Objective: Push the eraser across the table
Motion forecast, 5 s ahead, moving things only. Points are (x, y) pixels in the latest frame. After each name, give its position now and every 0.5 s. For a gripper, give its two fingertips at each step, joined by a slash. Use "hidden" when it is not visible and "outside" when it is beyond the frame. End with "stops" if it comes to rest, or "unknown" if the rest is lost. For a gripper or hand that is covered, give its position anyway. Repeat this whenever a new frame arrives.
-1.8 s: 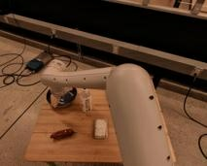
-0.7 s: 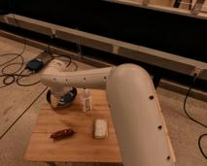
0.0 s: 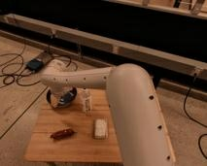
black and orange eraser: hidden hidden hidden (111, 92) (111, 92) (111, 92) (111, 92) (111, 92) (111, 92) (112, 94) (115, 96)
robot's right gripper: (70, 93)/(56, 108) (70, 93)/(56, 108) (74, 92)/(60, 107) (85, 87)/(72, 101) (92, 82)/(79, 95) (101, 81)/(88, 92) (108, 83)/(95, 92) (111, 84)/(97, 91) (107, 85)/(93, 92) (106, 89)/(92, 96) (105, 93)/(90, 100)

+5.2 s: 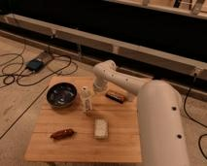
black and orange eraser: (115, 97) (120, 98) (120, 99) (121, 99) (117, 100) (117, 100) (119, 104) (121, 110) (123, 116) (124, 123) (126, 131)
small white bottle: (86, 100) (85, 104) stops
robot's right gripper: (104, 95)/(89, 102) (107, 100)/(91, 107) (107, 100)/(91, 106) (110, 95)/(95, 101) (114, 92)/(98, 98) (114, 93)/(98, 99) (113, 98)/(97, 103) (115, 103)/(98, 108) (117, 108)/(99, 112) (119, 114)/(100, 117) (120, 121)/(101, 123)

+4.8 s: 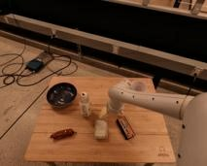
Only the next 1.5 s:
black and orange eraser: (125, 128) (126, 136) (127, 143) (128, 143)
white rectangular sponge: (101, 130) (102, 136) (102, 141) (102, 141)
robot's right gripper: (120, 118)/(101, 121) (122, 126)/(101, 126) (124, 131)/(103, 130) (129, 130)/(108, 129)

